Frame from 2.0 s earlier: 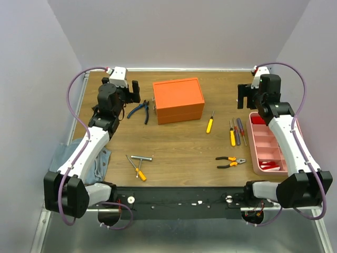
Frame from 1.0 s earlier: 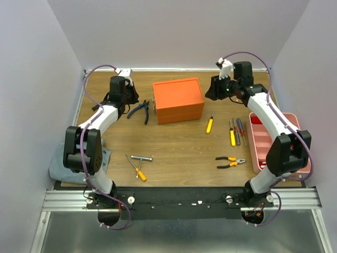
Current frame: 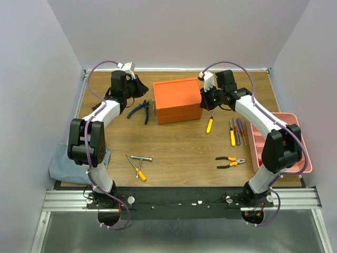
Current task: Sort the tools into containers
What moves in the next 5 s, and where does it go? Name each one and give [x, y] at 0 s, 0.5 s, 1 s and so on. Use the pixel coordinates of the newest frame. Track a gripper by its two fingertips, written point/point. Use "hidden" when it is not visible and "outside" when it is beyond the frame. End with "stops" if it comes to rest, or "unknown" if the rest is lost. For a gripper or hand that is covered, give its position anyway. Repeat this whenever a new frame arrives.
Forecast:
orange drawer box: [179, 101] [179, 101] [175, 98] [173, 94] stops
clear plastic drawer: [174, 99] [174, 99] [172, 97] [169, 94] [168, 93] [168, 93] [167, 93] [160, 97] [144, 105] stops
robot's left gripper: [147, 88]/[147, 88] [146, 91]/[149, 91] [144, 97]/[151, 94] [143, 102]/[151, 99] [143, 103]/[151, 99] [144, 102]/[151, 97] [143, 102]/[151, 97] [137, 106]/[145, 101] [122, 118]/[131, 112] [123, 96]/[133, 90] [116, 93]/[126, 86]
robot's right gripper: [200, 106]/[200, 106] [203, 123]/[203, 123] [198, 113]/[198, 113] [199, 100]/[199, 100] [202, 92]/[212, 87] [190, 86]/[199, 81] [184, 86]/[193, 80] [181, 81]/[189, 75] [181, 81]/[190, 74] [198, 91]/[209, 86] [207, 121]/[218, 120]

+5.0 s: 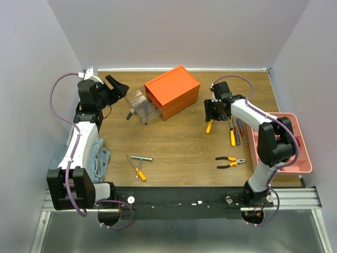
yellow screwdriver: [210, 123] [209, 123] [194, 77] [151, 99] [147, 106] [143, 111] stops
robot's left gripper: [116, 93]/[127, 86] [109, 99]/[119, 91] [107, 104]/[118, 96] [103, 113]/[112, 104] [100, 116]/[109, 107] [101, 113]/[109, 103] [101, 111]/[109, 101] [102, 113]/[110, 103] stops
robot's right gripper: [207, 120]/[217, 119] [209, 124]/[210, 124] [193, 80]/[193, 80] [152, 100]/[152, 100] [144, 101]/[148, 97] [189, 100]/[197, 96] [224, 128]/[232, 127] [231, 134]/[237, 133] [229, 134]/[237, 134] [227, 133]/[233, 133] [225, 137]/[232, 137]

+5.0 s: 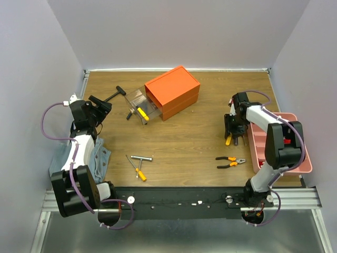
yellow screwdriver: [231, 134] [212, 106] [171, 89] [152, 95] [146, 104] [147, 107] stops
blue and red screwdriver: [235, 133] [235, 133] [235, 133] hidden hidden [235, 133] [236, 133] [236, 133] [225, 121] [186, 78] [143, 91]
robot's left gripper: [102, 114]/[110, 104] [102, 115]/[110, 105] [103, 114]/[110, 104] [102, 115]/[110, 106] [100, 117]/[108, 107] [100, 110]/[107, 100] [95, 106]/[106, 99] [95, 109]/[106, 102] [94, 109]/[105, 102] [93, 108]/[105, 101] [95, 104]/[106, 97]
robot's right gripper: [225, 137]/[232, 137] [224, 122]/[224, 122] [169, 93]/[169, 93] [149, 99]/[149, 99] [146, 108]/[151, 104] [200, 111]/[208, 107] [227, 130]/[235, 129] [230, 137]/[238, 137] [229, 132]/[229, 132] [186, 79]/[186, 79] [147, 100]/[147, 100]

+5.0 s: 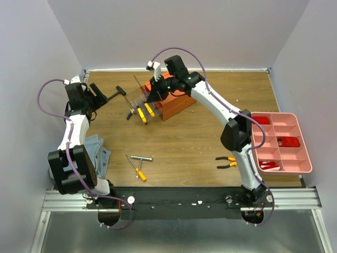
blue and red screwdriver: [143, 90] [149, 105] stops
blue and red screwdriver: hidden hidden [241, 130] [243, 131] [243, 132] [231, 127] [188, 83] [149, 96] [145, 96] [144, 104] [145, 104]
robot's left gripper: [95, 104]/[106, 97] [98, 106]/[108, 99] [98, 102]/[108, 94] [100, 110]/[110, 102] [97, 110]/[107, 103] [97, 111]/[107, 103] [96, 110]/[106, 102] [98, 116]/[108, 108] [100, 120]/[109, 112] [102, 120]/[111, 112] [105, 121]/[114, 113]
robot's right gripper: [149, 100]/[149, 100] [149, 106]/[154, 99] [214, 103]/[224, 99] [229, 118]/[240, 116] [233, 123]/[242, 122] [228, 120]/[228, 120] [184, 67]/[184, 67] [142, 84]/[142, 84] [140, 82]/[140, 82] [145, 89]/[150, 86] [159, 142]/[158, 134]

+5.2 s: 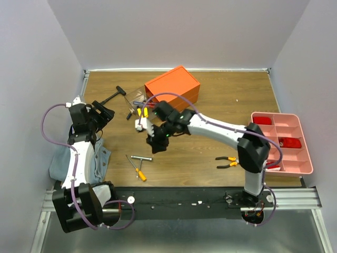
metal T-handle socket wrench: [141, 162] [142, 162] [145, 150] [145, 102] [143, 103] [143, 103] [142, 102] [142, 102] [142, 102] hidden hidden
robot's left gripper: [104, 120]/[113, 111] [101, 122]/[110, 113] [100, 124]/[109, 115] [100, 115]/[110, 108] [95, 112]/[107, 106] [100, 114]/[111, 108] [127, 128]/[136, 136] [138, 162]/[130, 174] [143, 171]/[139, 175] [156, 142]/[156, 142] [153, 93]/[153, 93]
robot's right gripper: [152, 152]/[152, 145] [143, 159]/[145, 153] [150, 154]/[150, 154] [147, 95]/[147, 95] [151, 95]/[151, 95] [145, 93]/[150, 88] [165, 107]/[171, 100] [195, 102]/[206, 96] [203, 101]/[214, 96] stops

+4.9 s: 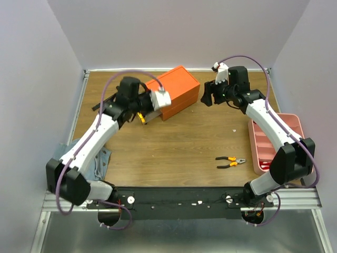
clear plastic drawer: [144, 105] [144, 105] [144, 105] [144, 105] [144, 105] [144, 105] [144, 105] [144, 105] [151, 100] [161, 95] [166, 93]
yellow screwdriver: [140, 113] [140, 113] [140, 113] [139, 113] [139, 113] [139, 113] [139, 113] [139, 113] [145, 108] hidden hidden
yellow screwdriver: hidden [144, 109] [144, 109] [144, 109] [144, 109] [144, 109] [144, 109] [144, 109] [150, 104] hidden hidden
blue and red screwdriver: hidden [145, 105] [145, 105] [145, 105] [145, 105] [144, 104] [144, 104] [144, 103] [150, 99] hidden hidden
metal T-handle socket wrench: hidden [142, 102] [142, 102] [142, 102] [142, 102] [142, 102] [142, 102] [142, 101] [148, 97] hidden hidden
orange-handled screwdriver: hidden [142, 90] [144, 94] [144, 96] [146, 103] [146, 102] [146, 102] [147, 101] [151, 99] hidden hidden
robot's left gripper: [159, 105]/[159, 105] [144, 86]/[144, 86] [143, 89]/[143, 89] [145, 90]/[145, 90] [142, 91]/[148, 89] [125, 88]/[130, 87] [122, 110]/[122, 110] [133, 112]/[133, 112] [141, 106]/[141, 106] [154, 98]/[154, 98] [149, 99]/[151, 98]
robot's right gripper: [202, 99]/[213, 95] [202, 102]/[212, 97] [202, 103]/[212, 99] [201, 104]/[212, 100] [201, 103]/[211, 98] [192, 79]/[198, 77] [188, 82]/[188, 82] [185, 84]/[185, 84] [184, 84]/[184, 84] [180, 86]/[180, 86] [180, 86]/[180, 86]

